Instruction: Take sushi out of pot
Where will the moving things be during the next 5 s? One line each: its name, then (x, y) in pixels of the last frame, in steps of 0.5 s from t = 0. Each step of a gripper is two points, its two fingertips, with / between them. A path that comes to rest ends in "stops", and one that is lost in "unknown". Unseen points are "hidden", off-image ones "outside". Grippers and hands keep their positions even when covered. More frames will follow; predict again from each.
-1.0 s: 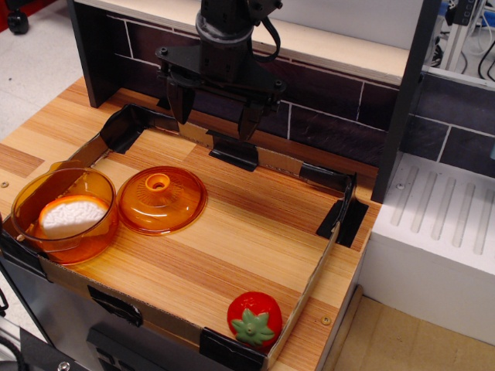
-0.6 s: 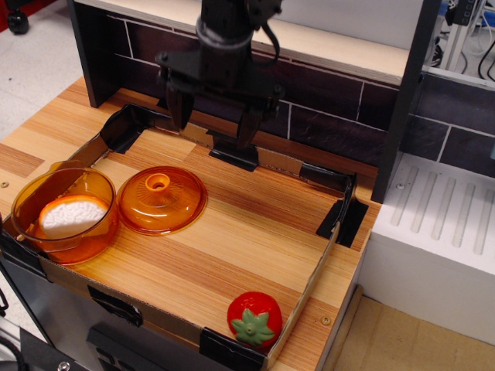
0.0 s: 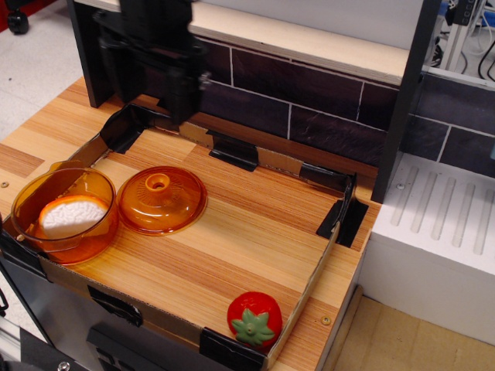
white and orange sushi: (73, 216) (73, 216) (73, 216) (73, 216) (73, 216) (76, 214) (76, 214) (136, 196) (197, 178) (244, 194) (263, 194)
black robot gripper: (127, 102)/(179, 125) (56, 113)/(88, 145) (56, 144)/(80, 177) (56, 176)/(71, 210) (59, 196)/(70, 230) (67, 205)/(75, 229) (67, 208)/(74, 230) (123, 186)/(136, 209) (179, 165)/(198, 189) (223, 175)/(245, 202) (236, 166)/(263, 195)

